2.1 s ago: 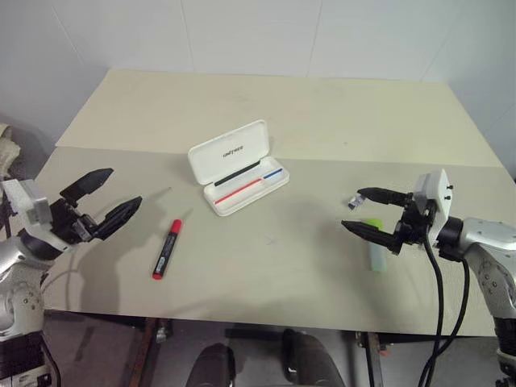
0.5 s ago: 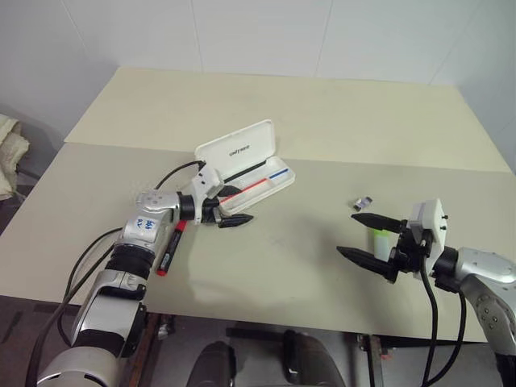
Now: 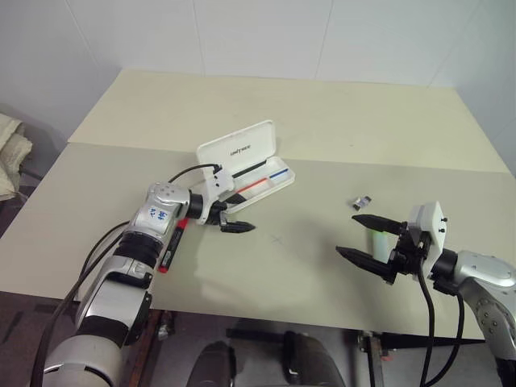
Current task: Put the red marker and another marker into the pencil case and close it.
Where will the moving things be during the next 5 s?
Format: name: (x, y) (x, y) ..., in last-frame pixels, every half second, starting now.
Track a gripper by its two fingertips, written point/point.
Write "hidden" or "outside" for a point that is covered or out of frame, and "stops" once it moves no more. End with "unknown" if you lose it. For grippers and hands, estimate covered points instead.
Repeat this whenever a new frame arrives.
white pencil case: (244, 168) (250, 164) (254, 156) (269, 192) (274, 213) (276, 217) (276, 212) (275, 214) stops
left gripper: (246, 200)/(256, 227) (241, 197)/(245, 203) (244, 193)/(248, 200) (247, 229)/(249, 236) (250, 247)/(251, 256) (255, 246)/(253, 270) (257, 236)/(255, 277) (233, 210)/(247, 243) (210, 183)/(239, 210) (178, 188)/(217, 202) (163, 214)/(200, 222)
right gripper: (352, 217)/(335, 248) (352, 210)/(335, 242) (352, 209)/(335, 240) (373, 222)/(363, 258) (399, 234)/(394, 277) (398, 232)/(392, 275) (387, 226)/(382, 268) (378, 220)/(376, 263) (370, 215)/(370, 259) (365, 211)/(368, 255) (366, 216)/(370, 261)

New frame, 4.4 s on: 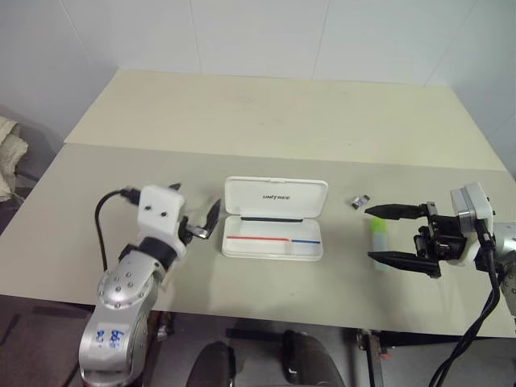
black marker with red cap: (171, 247) (173, 245) (176, 243) (181, 236) (131, 192) (208, 143) (240, 178) (257, 213) (276, 219) (273, 227) (273, 227)
left gripper: (181, 183)/(220, 198) (166, 208)/(204, 218) (152, 234)/(187, 237) (181, 229)/(189, 231) (129, 185)/(138, 186) (210, 139)/(215, 148) (242, 173)/(245, 184) (260, 207)/(261, 219) (279, 213)/(280, 224) (285, 203)/(286, 239) (266, 203)/(269, 246)
right gripper: (364, 210)/(368, 254) (366, 215)/(369, 260) (367, 219)/(371, 265) (368, 221)/(370, 266) (368, 218)/(370, 262) (381, 206)/(379, 252) (389, 207)/(386, 252) (386, 210)/(385, 256) (379, 215)/(377, 261) (378, 215)/(375, 260) (380, 216)/(367, 248)

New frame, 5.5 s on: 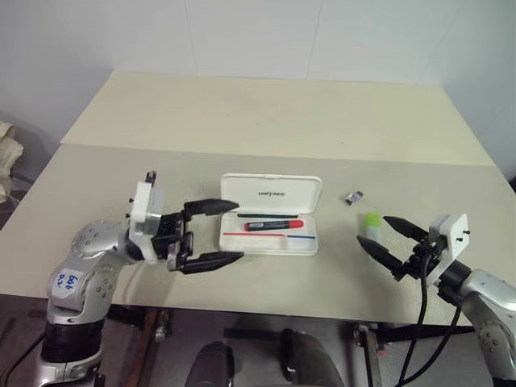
pale highlighter with green cap: (374, 240) (374, 240) (374, 240) (366, 236) (373, 204) (317, 189) (261, 233) (246, 241) (241, 240) (243, 245) (245, 245)
left gripper: (239, 205)/(244, 254) (211, 211)/(214, 259) (189, 212)/(190, 260) (183, 208)/(185, 256) (185, 202)/(186, 252) (179, 206)/(182, 256) (164, 214)/(169, 264) (160, 215)/(165, 265) (162, 219)/(168, 269) (163, 217)/(169, 267) (166, 216)/(173, 266)
right gripper: (383, 217)/(357, 236) (386, 226)/(357, 237) (384, 232)/(353, 240) (372, 231)/(356, 235) (378, 199)/(361, 204) (317, 181)/(306, 196) (254, 223)/(253, 242) (240, 230)/(241, 249) (235, 230)/(236, 248) (237, 229)/(238, 254) (238, 226)/(242, 263)

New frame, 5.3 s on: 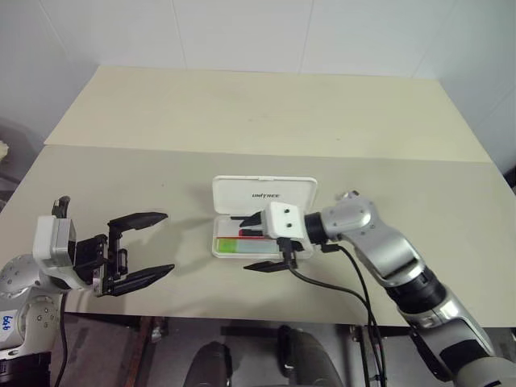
small wrapped eraser: (348, 197) (348, 197) (348, 197) (347, 196) (345, 195) (346, 194) (349, 195) (346, 187) (328, 205) (310, 224) (298, 235)
left gripper: (168, 215)/(175, 265) (185, 206)/(191, 259) (199, 196)/(203, 251) (200, 195)/(205, 251) (200, 196)/(205, 252) (200, 195)/(205, 251) (199, 192)/(204, 247) (206, 193)/(208, 248) (213, 196)/(212, 251) (221, 198)/(216, 253) (226, 200)/(219, 255)
right gripper: (239, 225)/(244, 268) (318, 200)/(309, 235) (344, 185)/(323, 208) (348, 184)/(325, 203) (351, 186)/(329, 201) (350, 187)/(331, 199) (350, 189)/(335, 199) (343, 182)/(331, 192) (326, 199)/(314, 209) (309, 216)/(297, 225) (297, 227)/(285, 236)

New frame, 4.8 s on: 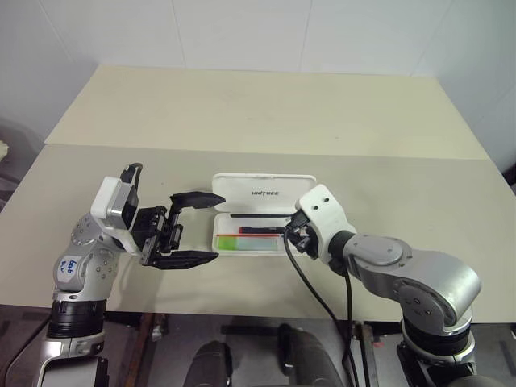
small wrapped eraser: (300, 235) (297, 238) (297, 240) (297, 240) (298, 241) (301, 243) (306, 246) stops
left gripper: (226, 200)/(218, 255) (227, 199)/(219, 254) (227, 197)/(220, 253) (224, 191)/(219, 246) (217, 182)/(215, 235) (212, 180)/(213, 234) (178, 145)/(187, 195) (175, 119)/(189, 158) (193, 125)/(203, 150) (215, 145)/(219, 152) (230, 163)/(232, 166)
right gripper: (298, 227)/(287, 235) (297, 229)/(284, 240) (299, 228)/(282, 243) (304, 224)/(282, 249) (307, 225)/(285, 252) (305, 223)/(283, 239) (319, 217)/(299, 238) (317, 203)/(297, 234) (324, 188)/(300, 224) (336, 178)/(308, 218) (342, 183)/(314, 225)

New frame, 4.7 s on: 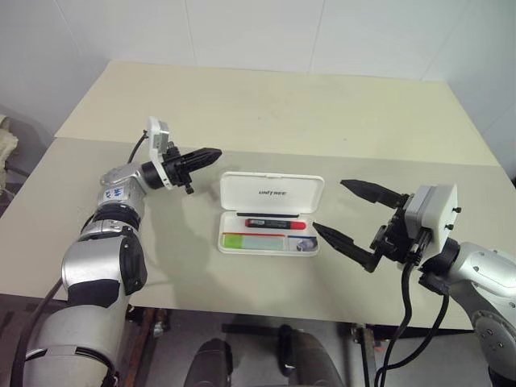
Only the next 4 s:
white pencil case: (271, 214) (271, 219) (271, 227) (273, 231) (275, 231) (275, 231) (275, 231) (275, 231) (269, 231)
left gripper: (220, 150)/(222, 153) (237, 172)/(239, 175) (251, 194)/(253, 197) (260, 215)/(261, 218) (262, 227)/(262, 230) (261, 232)/(261, 236) (260, 238)/(260, 242) (264, 240)/(262, 243) (260, 213)/(260, 216)
right gripper: (340, 181)/(312, 223) (343, 184)/(315, 226) (343, 186)/(317, 229) (356, 205)/(336, 247) (371, 212)/(357, 254) (382, 204)/(371, 245) (392, 197)/(385, 237) (392, 192)/(385, 233) (391, 181)/(384, 222)

